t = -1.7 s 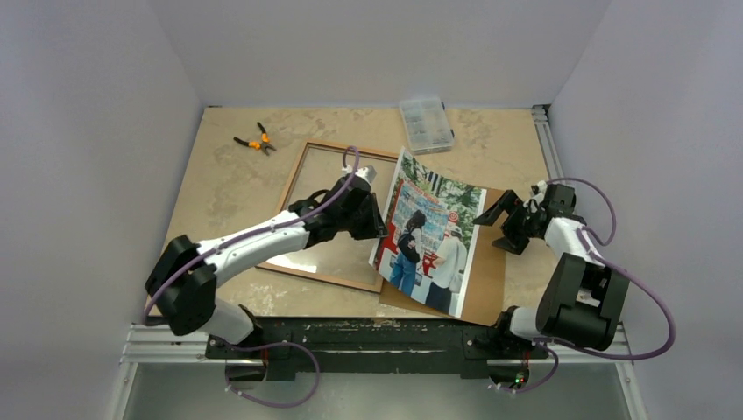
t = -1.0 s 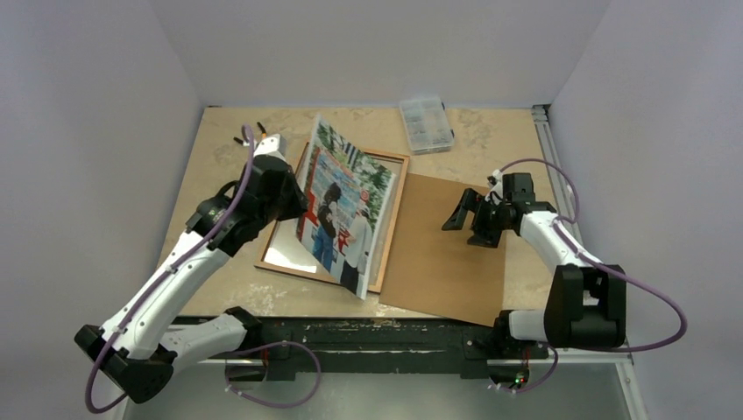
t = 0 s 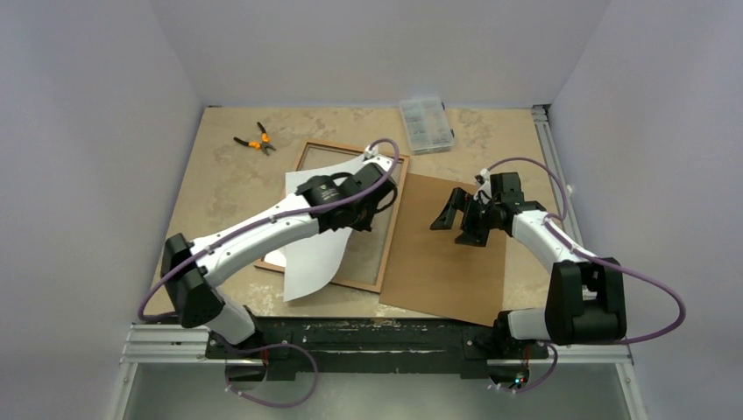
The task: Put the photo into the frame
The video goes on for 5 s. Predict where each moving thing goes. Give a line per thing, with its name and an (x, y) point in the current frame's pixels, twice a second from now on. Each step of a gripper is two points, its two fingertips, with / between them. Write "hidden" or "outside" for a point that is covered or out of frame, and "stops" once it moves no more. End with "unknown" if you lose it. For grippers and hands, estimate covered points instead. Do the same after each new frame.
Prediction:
printed photo: (322, 226) (348, 240) (365, 248) (363, 249) (362, 246) (364, 237) (366, 227) (362, 220) (356, 213) (349, 209) (341, 208)
robot's left gripper: (360, 218)/(360, 218) (395, 245)/(414, 256) (345, 228)/(372, 231) (299, 264)/(321, 257) (304, 263)/(324, 256) (304, 263)/(324, 256) (277, 219)/(303, 213) (264, 226)/(290, 216) (265, 231)/(291, 222) stops
robot's right gripper: (432, 226)/(453, 239) (429, 216)/(447, 230) (425, 235)/(441, 250) (408, 239)/(418, 253) (407, 237)/(412, 247) (398, 239)/(398, 239) (399, 211)/(399, 211) (390, 208)/(390, 208) (389, 199)/(389, 199) (382, 198)/(382, 198) (377, 203)/(377, 203)

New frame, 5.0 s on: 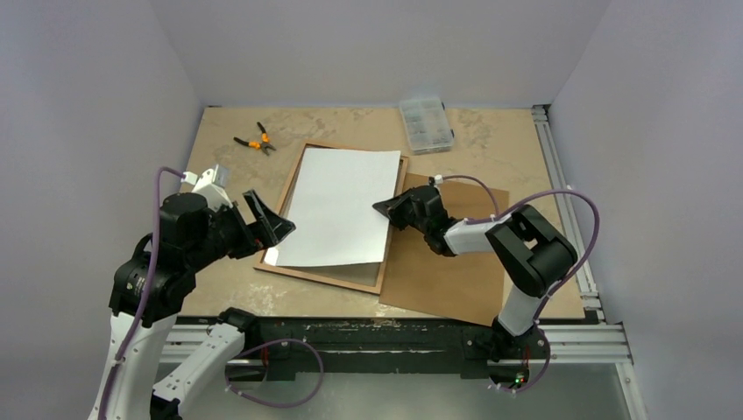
robot's left gripper: (266, 234)/(292, 225) (266, 236)/(293, 227) (266, 236)/(293, 228) (271, 240)/(298, 230) (289, 247)/(315, 237) (289, 247)/(315, 237) (292, 246)/(318, 237) (322, 249)/(349, 242) (386, 248)/(416, 250) (396, 250)/(426, 257) (391, 251)/(420, 259)
robot's right gripper: (374, 206)/(374, 206) (367, 211)/(367, 211) (365, 200)/(381, 217) (382, 207)/(408, 218) (388, 227)/(407, 233) (386, 227)/(389, 227) (385, 225)/(401, 222) (412, 222)/(435, 225) (487, 222)/(509, 239) (496, 233)/(517, 253) (495, 232)/(515, 252)

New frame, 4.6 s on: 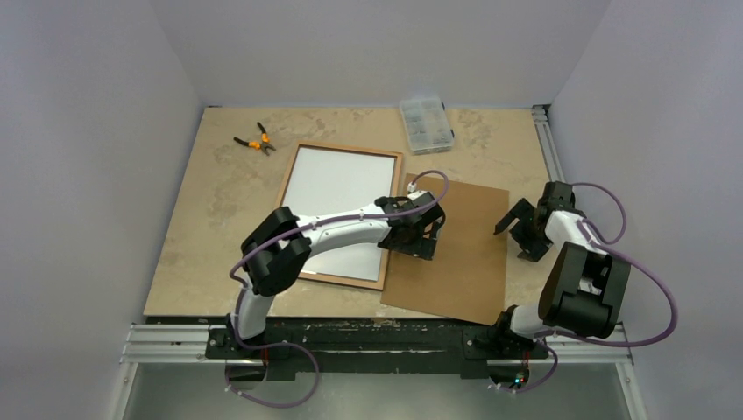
brown backing board: (449, 247) (449, 247) (450, 246) (450, 245) (435, 237) (413, 241) (405, 243) (403, 238) (407, 231) (402, 228) (387, 219)
robot's left gripper: (395, 248)/(425, 256) (390, 250)/(419, 258) (396, 253)/(426, 259) (396, 254)/(426, 257) (393, 232)/(424, 233) (347, 238)/(379, 239) (344, 253)/(373, 248) (352, 246)/(378, 241) (368, 228)/(382, 226) (383, 224)/(383, 224) (368, 215)/(368, 215)
robot's right gripper: (496, 233)/(516, 253) (495, 232)/(515, 252) (489, 228)/(508, 247) (487, 227)/(506, 245) (475, 226)/(491, 242) (447, 228)/(463, 243) (445, 228)/(460, 243) (443, 228)/(457, 243) (440, 227)/(454, 242) (442, 225)/(459, 239) (439, 197)/(459, 209)

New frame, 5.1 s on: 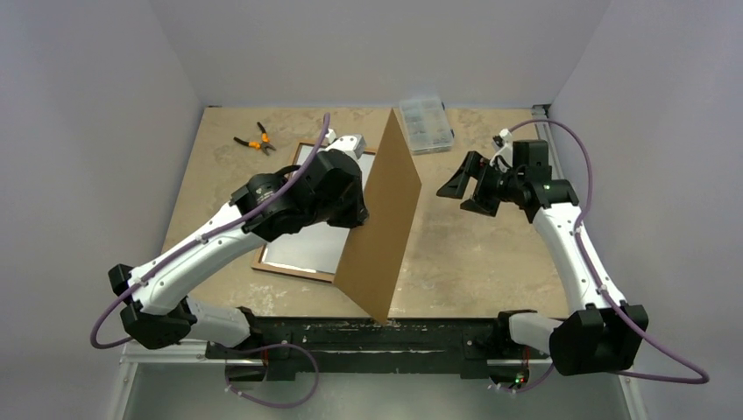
printed photo: (330, 212) (330, 212) (330, 212) (330, 212) (330, 212) (316, 208) (315, 208) (320, 208) (345, 220) (358, 230) (358, 230)
wooden picture frame: (330, 213) (330, 213) (330, 213) (330, 213) (330, 213) (316, 209) (315, 209) (320, 210) (345, 220) (358, 230) (358, 230)
brown backing board: (381, 216) (387, 219) (405, 222) (422, 227) (424, 228) (427, 224) (433, 204) (448, 187) (473, 182) (483, 176) (455, 191)
robot's left gripper: (366, 214)/(366, 214) (387, 215)/(387, 215) (402, 216)/(418, 221) (422, 225)/(449, 235) (399, 213)/(426, 219) (329, 218)/(358, 217) (329, 238)/(352, 237) (358, 254)/(376, 255) (407, 259)/(414, 261) (418, 267)/(433, 270) (370, 233)/(389, 231)
robot's right gripper: (439, 192)/(458, 204) (436, 184)/(455, 197) (434, 178)/(448, 193) (435, 182)/(449, 196) (436, 196)/(446, 203) (451, 199)/(451, 199) (459, 179)/(459, 179) (481, 160)/(481, 160) (501, 163)/(501, 163) (515, 155)/(515, 155) (483, 164)/(483, 164)

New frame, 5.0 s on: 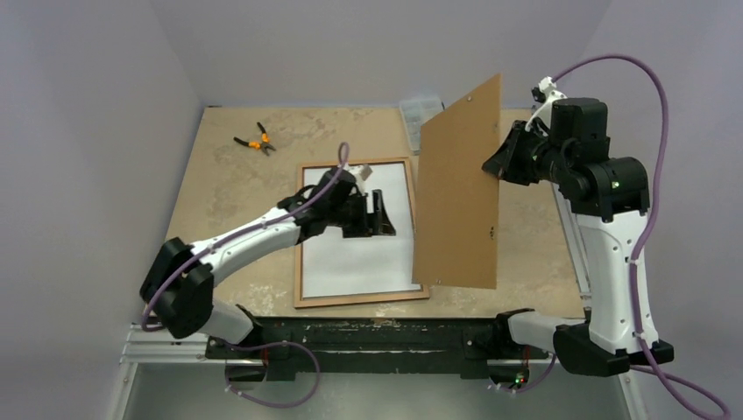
printed photo: (358, 230) (358, 230) (360, 229) (380, 227) (394, 229) stops
wooden picture frame: (358, 230) (358, 230) (360, 229) (380, 227) (394, 229) stops
brown backing board: (457, 189) (418, 214) (404, 217) (400, 220) (407, 220) (408, 218) (405, 215) (403, 215) (399, 220) (396, 224) (395, 225)
robot's left gripper: (374, 234)/(394, 233) (291, 246)/(311, 240) (296, 263)/(304, 261) (321, 256)/(323, 255) (333, 257)/(338, 256) (338, 252)/(354, 247) (333, 250)/(348, 244) (317, 258)/(332, 250) (324, 254)/(338, 246) stops
robot's right gripper: (485, 163)/(485, 163) (446, 180)/(446, 180) (436, 186)/(436, 186) (433, 191)/(433, 191) (446, 193)/(446, 193) (445, 188)/(445, 188) (441, 184)/(441, 184) (440, 194)/(440, 194) (438, 200)/(438, 200) (437, 206)/(437, 206) (437, 208)/(437, 208)

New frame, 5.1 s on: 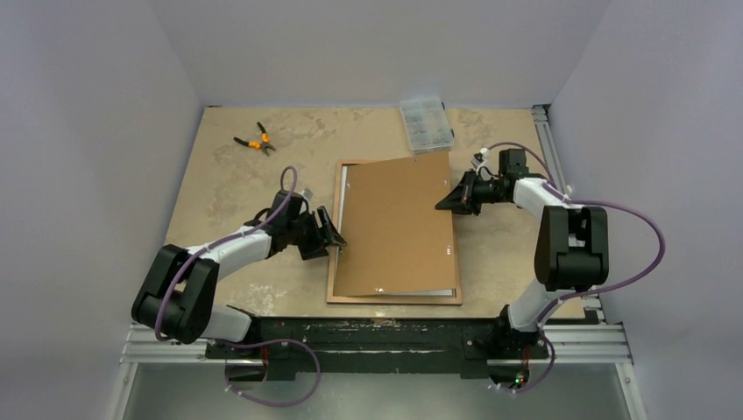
robot's left gripper: (328, 252)/(344, 244) (330, 252)/(345, 244) (330, 252)/(346, 244) (330, 251)/(346, 243) (330, 251)/(345, 244) (330, 251)/(346, 244) (339, 258)/(357, 253) (326, 276)/(346, 272) (330, 258)/(349, 254) stops
robot's right gripper: (437, 208)/(437, 208) (430, 207)/(431, 207) (423, 219)/(435, 226) (419, 220)/(445, 227) (427, 213)/(456, 218) (437, 210)/(466, 216) (437, 237)/(464, 245) (431, 250)/(458, 257) stops

